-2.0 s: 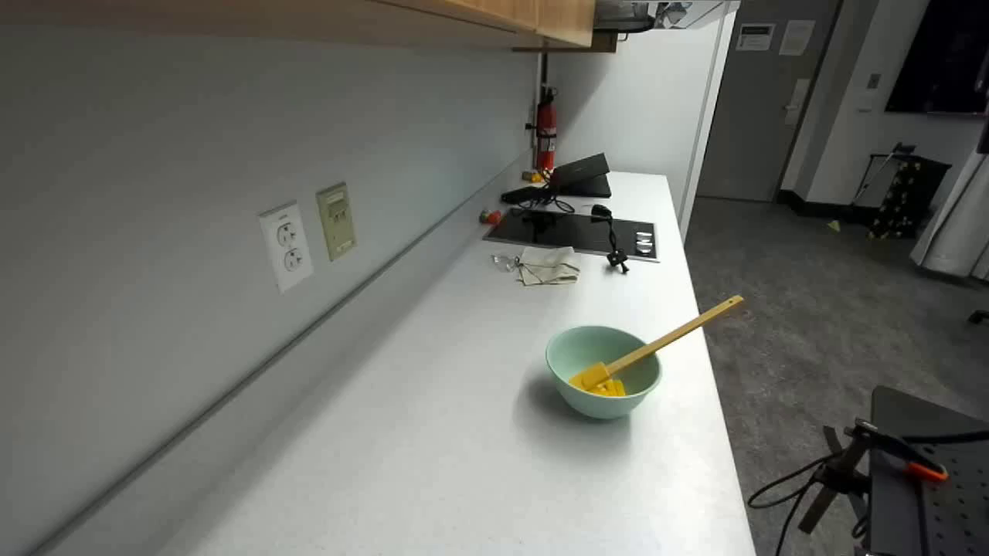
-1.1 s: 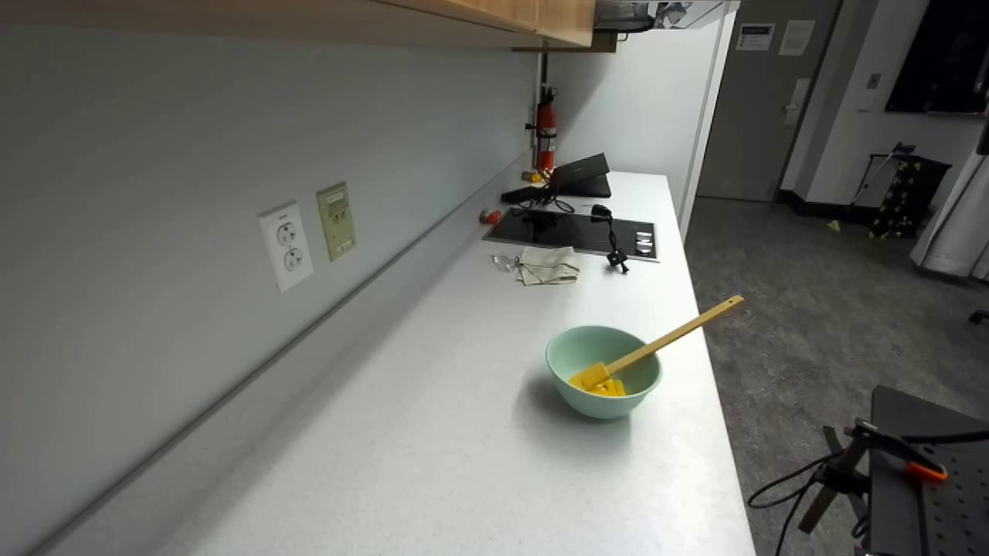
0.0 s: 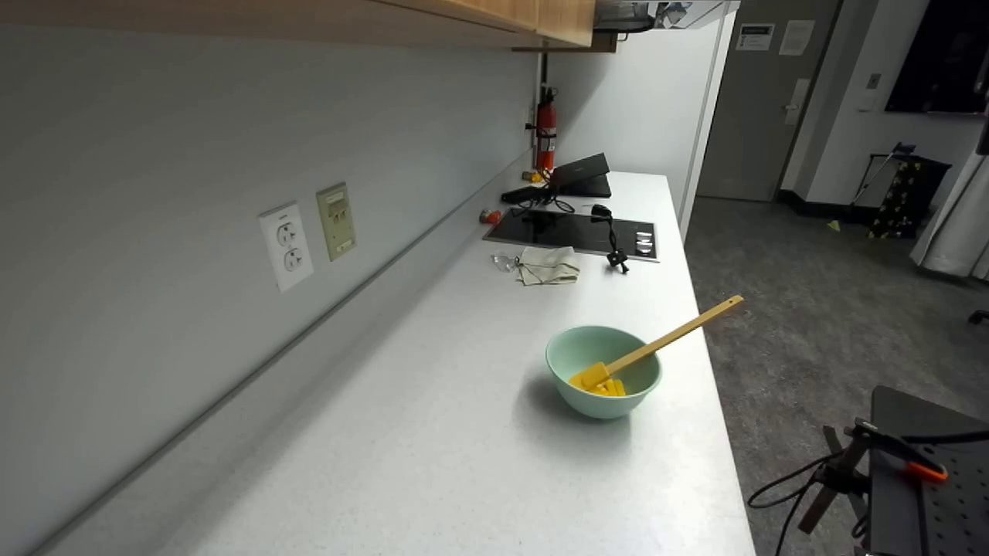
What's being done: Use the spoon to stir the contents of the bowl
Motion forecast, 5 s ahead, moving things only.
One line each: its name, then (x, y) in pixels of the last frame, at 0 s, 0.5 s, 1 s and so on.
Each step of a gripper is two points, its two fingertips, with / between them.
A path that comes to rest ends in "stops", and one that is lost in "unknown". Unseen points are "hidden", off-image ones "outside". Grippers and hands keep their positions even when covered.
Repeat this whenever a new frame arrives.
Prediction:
gripper: outside outside (967, 160)/outside (858, 169)/(873, 190) (802, 178)/(806, 203) (790, 185)/(799, 211) (740, 206)/(762, 231) (718, 216)/(740, 241) (682, 234)/(705, 265) (675, 250)/(700, 282) (684, 268)/(711, 301)

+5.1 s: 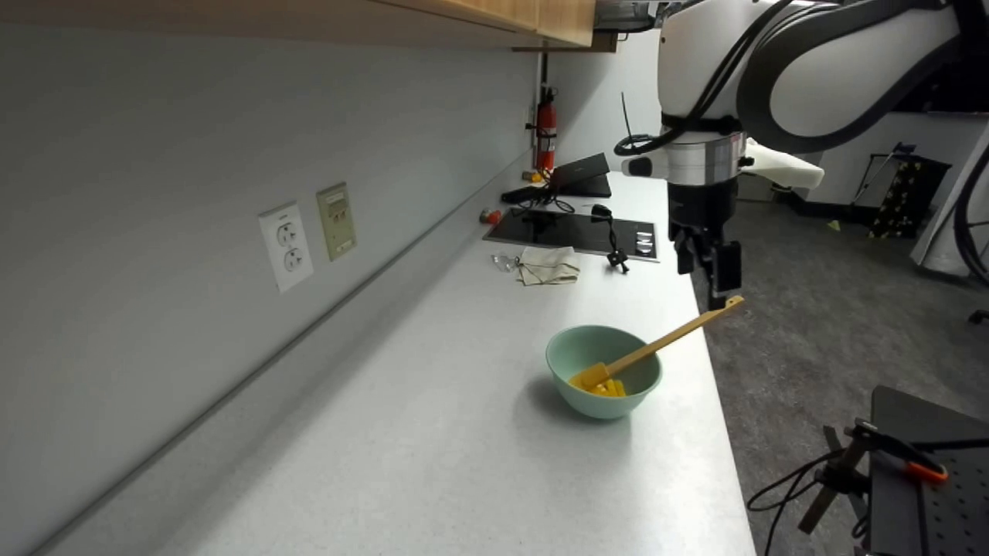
yellow spatula with wooden handle: (652, 346) (652, 346) (652, 346) (654, 348) (652, 344) (645, 329) (649, 317) (652, 320) (636, 314) (653, 296) (659, 300)
gripper: (687, 272)/(715, 305) (703, 287)/(736, 320) (705, 306)/(740, 336) (711, 316)/(727, 330) (715, 318)/(722, 324) (705, 285)/(713, 291) (707, 264)/(715, 270) (696, 268)/(705, 274) (677, 267)/(685, 273) (698, 230)/(707, 236) (714, 240)/(723, 246)

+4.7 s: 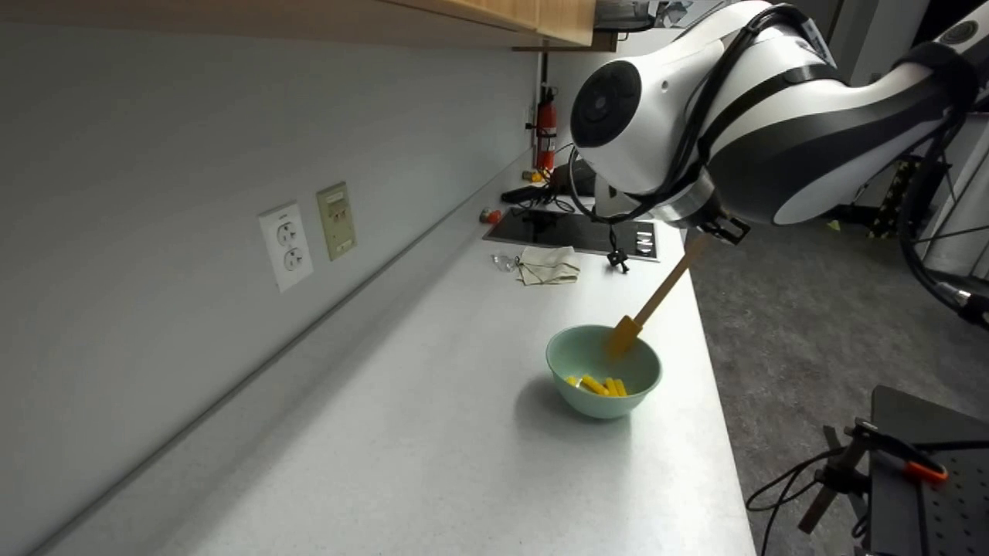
yellow spatula with wooden handle: (663, 289) (656, 306) (650, 321) (646, 322) (642, 322) (633, 327) (614, 338) (602, 334) (601, 334) (605, 332) (610, 319)
mint green bowl: (603, 372) (602, 371) (601, 371) (601, 371) (601, 371) (594, 374) (572, 385) stops
yellow food sticks: (598, 386) (590, 382) (583, 378) (583, 379) (584, 380) (577, 384) (555, 397) stops
gripper: (709, 226)/(718, 231) (713, 257)/(723, 262) (694, 267)/(703, 272) (692, 234)/(701, 239) (687, 240)/(696, 246) (682, 271)/(691, 277) (662, 286)/(670, 292) (653, 288)/(662, 294) (650, 286)/(658, 293) (656, 285)/(664, 291) (659, 266)/(666, 272)

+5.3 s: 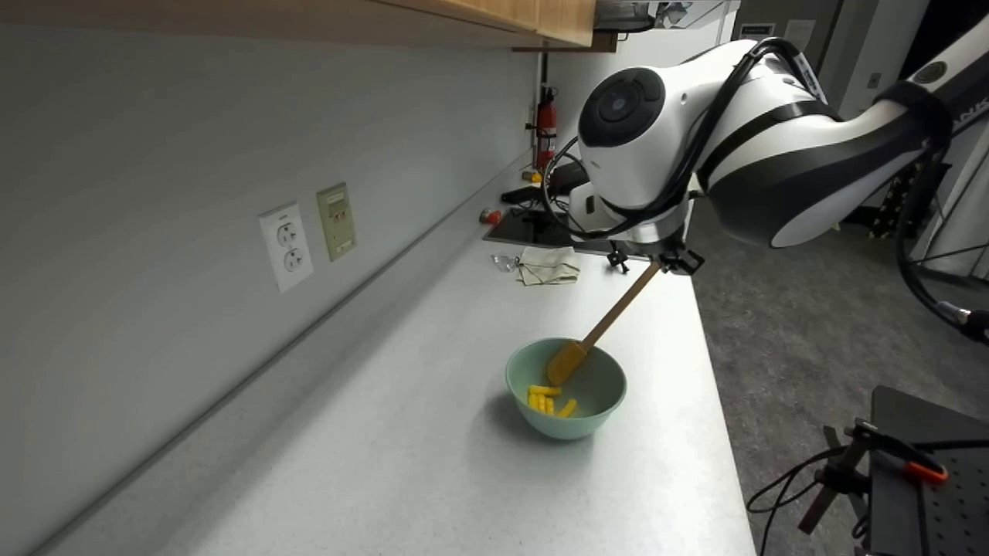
yellow spatula with wooden handle: (613, 312) (608, 332) (593, 338) (589, 326) (593, 318) (602, 315) (607, 332) (598, 337) (596, 326) (595, 334) (593, 341)
gripper: (657, 259)/(665, 265) (648, 279)/(656, 285) (636, 285)/(644, 291) (633, 274)/(642, 281) (644, 264)/(652, 270) (649, 261)/(658, 267) (650, 279)/(658, 285) (641, 283)/(650, 289) (642, 273)/(650, 279) (649, 268)/(657, 274) (645, 290)/(654, 296)

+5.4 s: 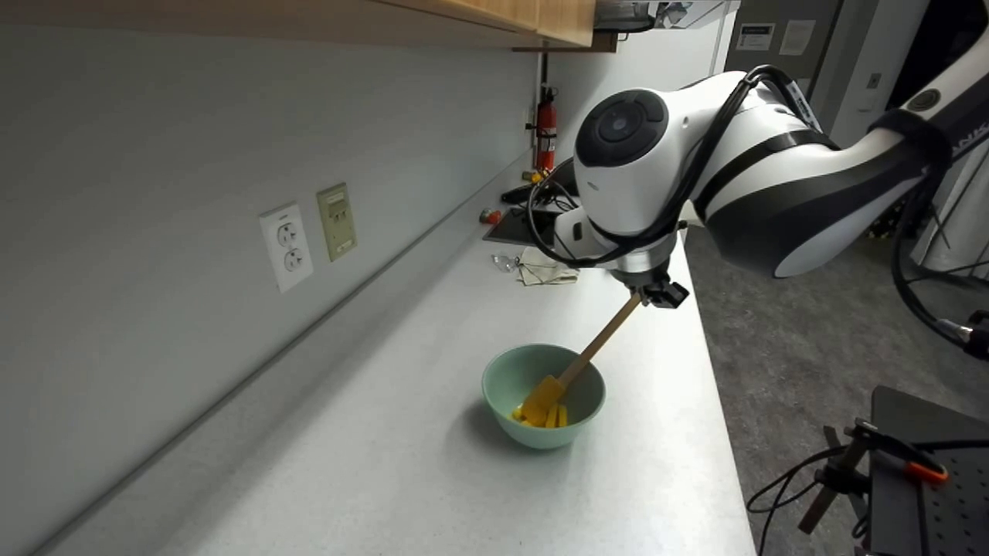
yellow spatula with wooden handle: (592, 347) (589, 347) (576, 330) (582, 334) (589, 360) (584, 360) (574, 363) stops
gripper: (637, 292)/(645, 298) (638, 295)/(646, 301) (630, 277)/(639, 283) (634, 280)/(643, 286) (635, 304)/(644, 310) (631, 304)/(639, 311) (624, 296)/(644, 311) (615, 274)/(662, 310) (631, 252)/(680, 293) (645, 239)/(692, 285) (654, 230)/(697, 281)

